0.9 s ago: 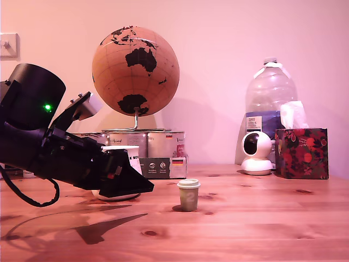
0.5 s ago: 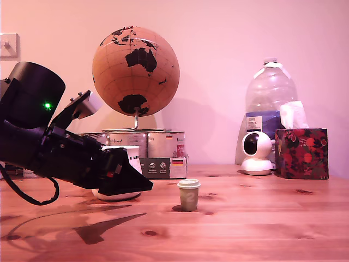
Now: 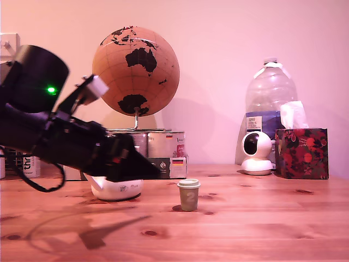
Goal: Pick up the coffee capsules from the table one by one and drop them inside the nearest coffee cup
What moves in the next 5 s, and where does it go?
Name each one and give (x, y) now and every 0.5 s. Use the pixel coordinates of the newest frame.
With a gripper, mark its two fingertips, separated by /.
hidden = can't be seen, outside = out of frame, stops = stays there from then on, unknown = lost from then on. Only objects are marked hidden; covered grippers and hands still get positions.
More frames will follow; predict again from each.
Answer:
green cup-shaped coffee capsule with white lid: (189, 195) (189, 195) (189, 195) (189, 195) (189, 195) (189, 195) (189, 195) (189, 195) (187, 194) (185, 193) (162, 162)
gripper: (147, 175)/(162, 176) (159, 179)/(177, 180) (162, 181)/(181, 180) (153, 193)/(179, 194) (158, 185)/(183, 186) (170, 199)/(196, 201) (187, 202)/(214, 205) (192, 203)/(212, 205) (195, 203)/(206, 204) (187, 203)/(199, 204) (166, 174)/(178, 174)

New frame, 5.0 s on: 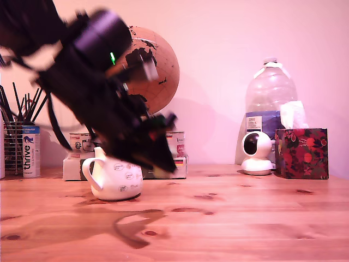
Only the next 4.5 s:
green cup-shaped coffee capsule with white lid: (162, 162) (136, 132) (103, 126) (98, 109) (111, 106) (117, 125) (117, 136) (117, 137) hidden hidden
gripper: (166, 174)/(178, 174) (131, 143)/(143, 142) (96, 134)/(108, 134) (95, 102)/(106, 100) (107, 118)/(118, 117) (116, 139)/(126, 139) (114, 146)/(125, 145) (111, 146)/(128, 145) (108, 147)/(130, 145) (122, 111)/(126, 110)

